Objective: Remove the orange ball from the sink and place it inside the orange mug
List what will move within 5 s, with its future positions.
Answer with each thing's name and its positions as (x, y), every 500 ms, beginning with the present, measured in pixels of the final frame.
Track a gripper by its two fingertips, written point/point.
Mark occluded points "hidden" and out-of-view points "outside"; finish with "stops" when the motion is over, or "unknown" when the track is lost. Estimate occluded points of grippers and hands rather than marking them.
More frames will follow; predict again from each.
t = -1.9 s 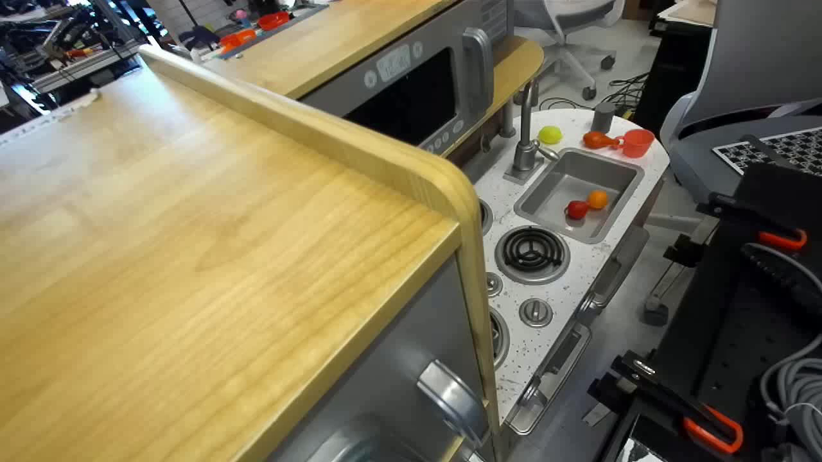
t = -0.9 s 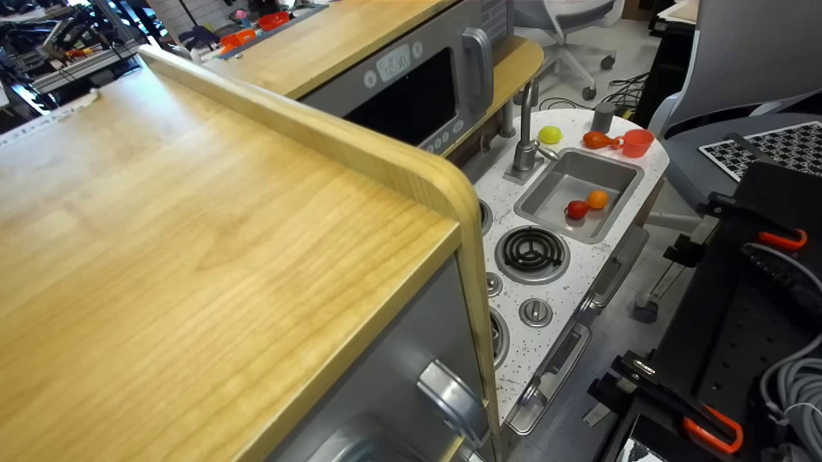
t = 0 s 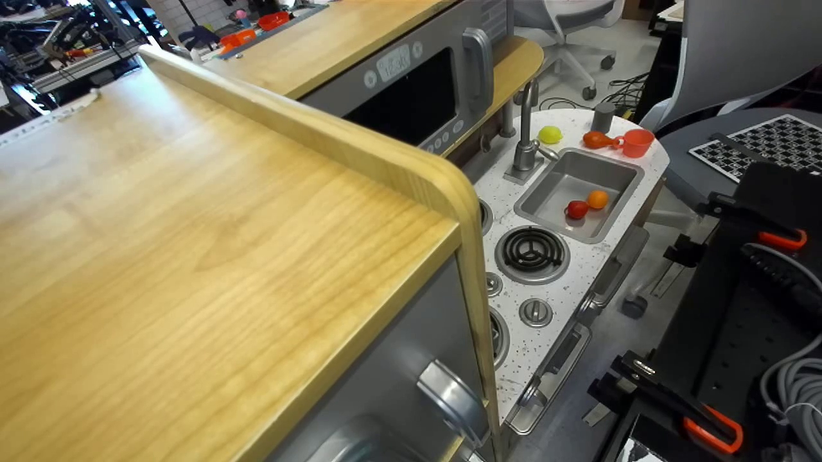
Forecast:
grey office chair: (728, 132) (726, 130) (727, 130) (730, 132) (735, 134) (742, 136) (757, 138) stops
checkered calibration board: (763, 151) (759, 149) (761, 149) (762, 151) (762, 154) (771, 156) (799, 159) (807, 159) stops

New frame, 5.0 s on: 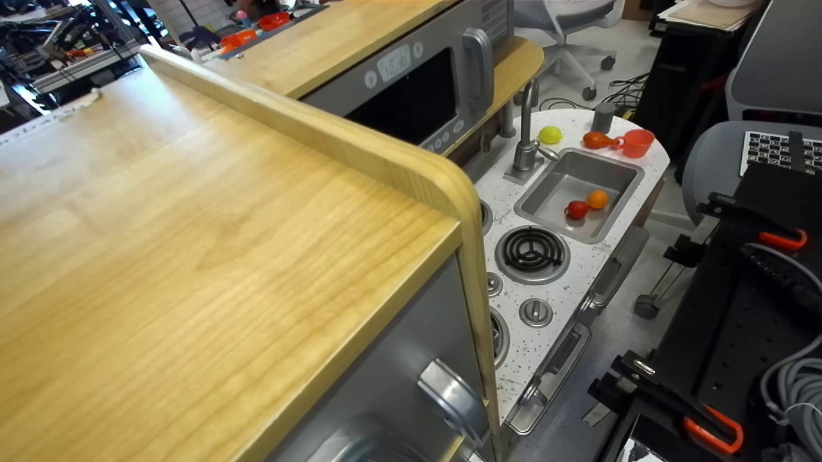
gripper: outside (774, 47)/(733, 79) (726, 90)/(685, 120) (710, 120)/(671, 148) (679, 135)/(644, 162) (655, 151)/(624, 178) (640, 163)/(613, 191) (634, 171)/(610, 200) (625, 174)/(603, 202) (626, 185)/(606, 213) (619, 186)/(600, 213)

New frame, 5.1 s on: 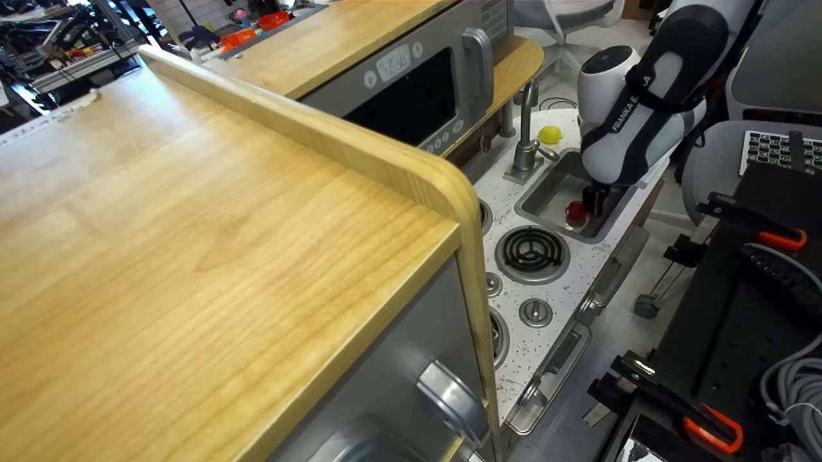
orange ball: (600, 200) (603, 198) (601, 188) (609, 153) (637, 117) (671, 87) (678, 99) (671, 105) (654, 121) (641, 128) (638, 139)
gripper: (618, 185)/(599, 213) (608, 192)/(598, 207) (605, 186)/(596, 199) (610, 149)/(598, 163) (636, 99)/(621, 113) (678, 85)/(658, 98) (688, 103)/(668, 114) (680, 104)/(659, 114) (663, 124)/(643, 132) (649, 128)/(630, 136) (650, 130)/(626, 140)

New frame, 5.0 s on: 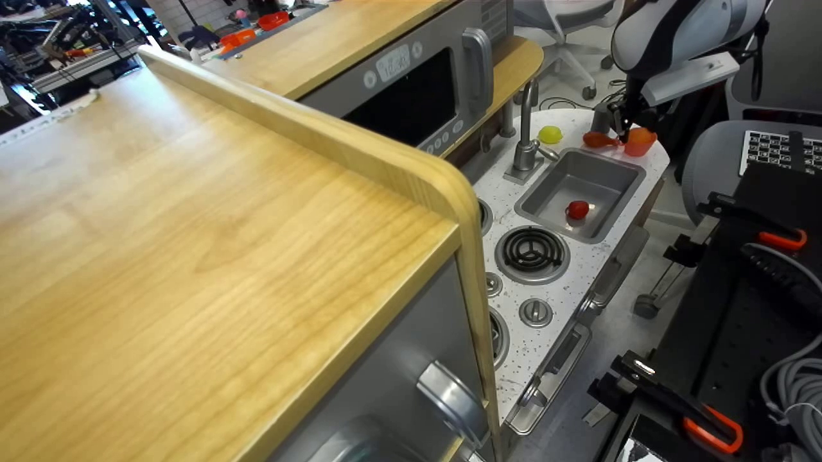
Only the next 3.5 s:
checkered calibration board: (807, 159) (807, 159) (807, 159) (807, 159) (807, 159) (806, 159) (797, 158) (789, 157)
gripper: (650, 130)/(626, 140) (653, 118)/(615, 134) (660, 101)/(624, 122) (689, 96)/(663, 124) (716, 109)/(696, 139) stops

